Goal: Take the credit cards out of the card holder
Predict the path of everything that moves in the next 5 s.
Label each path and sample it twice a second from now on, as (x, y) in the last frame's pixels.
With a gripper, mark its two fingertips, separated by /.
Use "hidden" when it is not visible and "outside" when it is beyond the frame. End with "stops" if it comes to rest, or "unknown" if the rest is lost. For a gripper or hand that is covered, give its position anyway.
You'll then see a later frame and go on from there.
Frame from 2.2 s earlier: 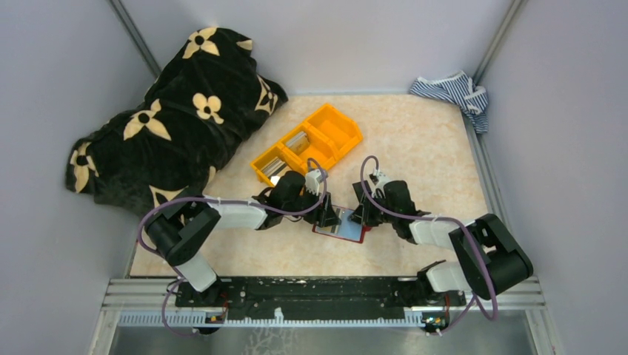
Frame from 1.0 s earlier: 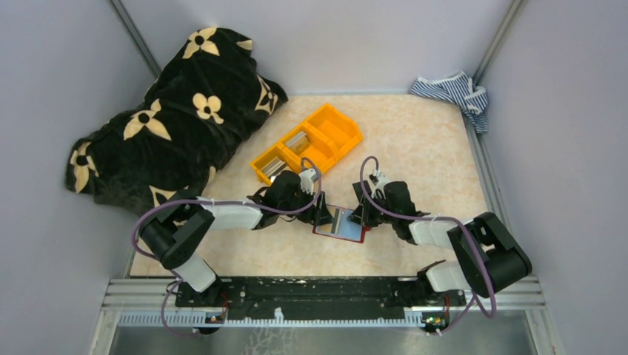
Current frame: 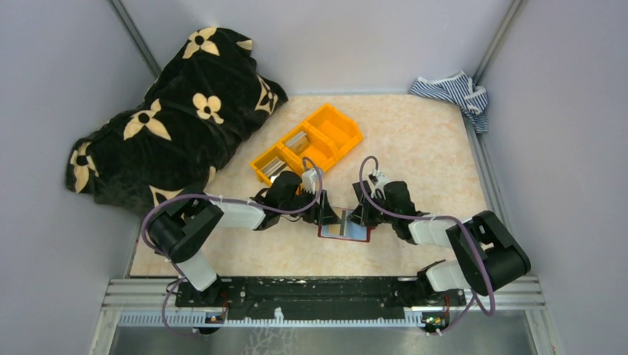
gold credit card with dark stripe: (336, 221) (339, 223) (340, 222) (342, 220) (348, 220) (350, 222) (356, 222) (355, 222) stops
robot's left gripper: (331, 217)/(341, 221) (333, 219)/(342, 221) (332, 217)/(341, 220) (339, 212)/(345, 214) (347, 211)/(352, 212) (351, 212)/(355, 214) (350, 212)/(355, 215) (347, 213)/(352, 216) (335, 212)/(342, 216) (326, 215)/(335, 219) (327, 215)/(335, 219)
robot's right gripper: (348, 217)/(349, 217) (348, 217)/(350, 217) (348, 217)/(349, 217) (349, 217)/(350, 217) (349, 218)/(350, 218) (353, 217)/(354, 217) (362, 219)/(363, 219) (367, 213)/(376, 213) (355, 216)/(363, 216) (351, 215)/(357, 214) (348, 215)/(349, 215)

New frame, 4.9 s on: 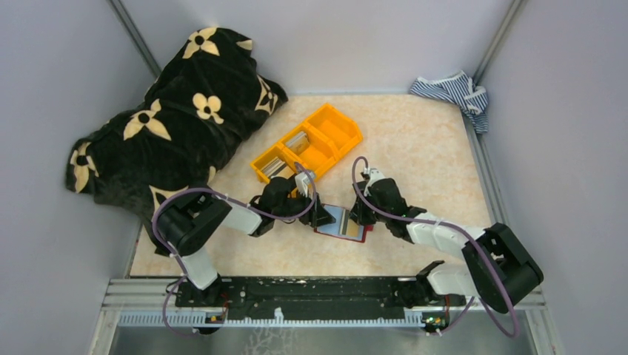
robot's left gripper: (327, 215)/(335, 219) (330, 219)/(337, 223) (340, 212)/(345, 215) (342, 219)/(347, 221) (345, 218)/(351, 219) (351, 219)/(357, 222) (345, 216)/(351, 218) (327, 183)/(330, 184) (326, 177)/(331, 180) (329, 192)/(335, 195) (325, 196)/(331, 199)
robot's right gripper: (348, 215)/(349, 215) (352, 215)/(352, 215) (357, 216)/(357, 216) (356, 218)/(356, 218) (354, 219)/(354, 219) (353, 219)/(354, 219) (365, 212)/(366, 212) (359, 190)/(367, 190) (345, 202)/(360, 195) (343, 225)/(360, 216) (347, 225)/(367, 221)

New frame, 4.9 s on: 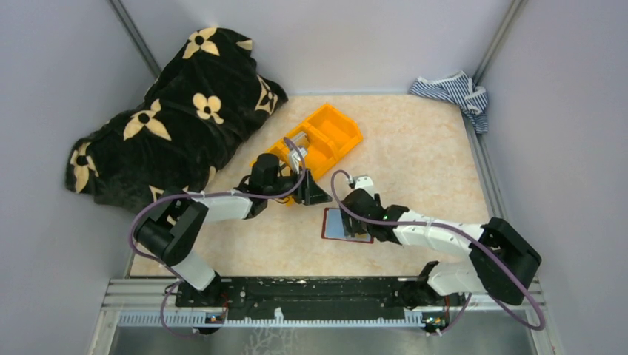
red card holder: (348, 225) (348, 225) (347, 225) (340, 227) (334, 225) stops
gold credit card with dark stripe: (359, 225) (358, 225) (357, 225) (350, 226) (345, 224) stops
robot's left gripper: (325, 195)/(331, 198) (322, 200)/(328, 203) (321, 201)/(327, 204) (329, 206)/(333, 210) (328, 223)/(334, 226) (331, 234)/(339, 236) stops
robot's right gripper: (347, 225)/(367, 220) (348, 223)/(364, 220) (348, 222)/(363, 221) (340, 224)/(354, 223) (335, 221)/(349, 221) stops

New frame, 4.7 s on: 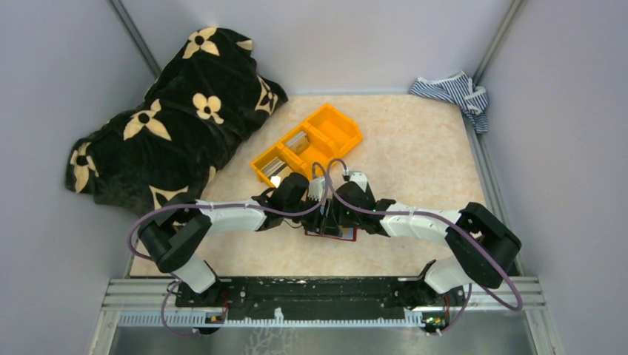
robot's left gripper: (332, 231)/(342, 234) (332, 232)/(342, 234) (333, 229)/(341, 229) (332, 228)/(339, 227) (330, 227)/(337, 226) (330, 228)/(336, 226) (327, 226)/(334, 225) (317, 217)/(325, 215) (316, 215)/(324, 213) (319, 215)/(327, 213) (321, 217)/(329, 215)
robot's right gripper: (332, 219)/(346, 219) (333, 219)/(346, 219) (332, 217)/(346, 217) (330, 215)/(343, 215) (329, 214)/(342, 215) (329, 215)/(343, 214) (331, 213)/(346, 212) (350, 215)/(350, 215) (349, 220)/(349, 220) stops

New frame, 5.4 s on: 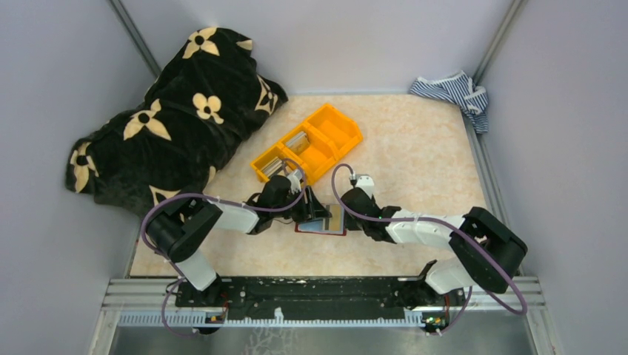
robot's left gripper: (324, 217)/(331, 215) (327, 218)/(333, 215) (330, 217)/(336, 214) (333, 219)/(336, 217) (333, 219)/(333, 219) (331, 221)/(331, 221) (330, 222)/(330, 222) (327, 221)/(329, 220) (323, 222)/(324, 221) (320, 222)/(321, 221) (319, 220)/(319, 220)

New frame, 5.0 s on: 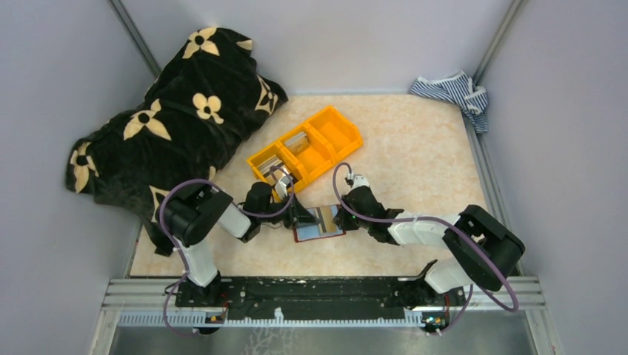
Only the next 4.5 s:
robot's left gripper: (319, 220)/(319, 220) (318, 221)/(318, 221) (316, 223)/(316, 223) (314, 224)/(315, 223) (310, 223)/(315, 220) (313, 221)/(317, 219) (318, 218)/(320, 215) (320, 217)/(322, 214) (319, 218)/(321, 216) (320, 205)/(323, 203)

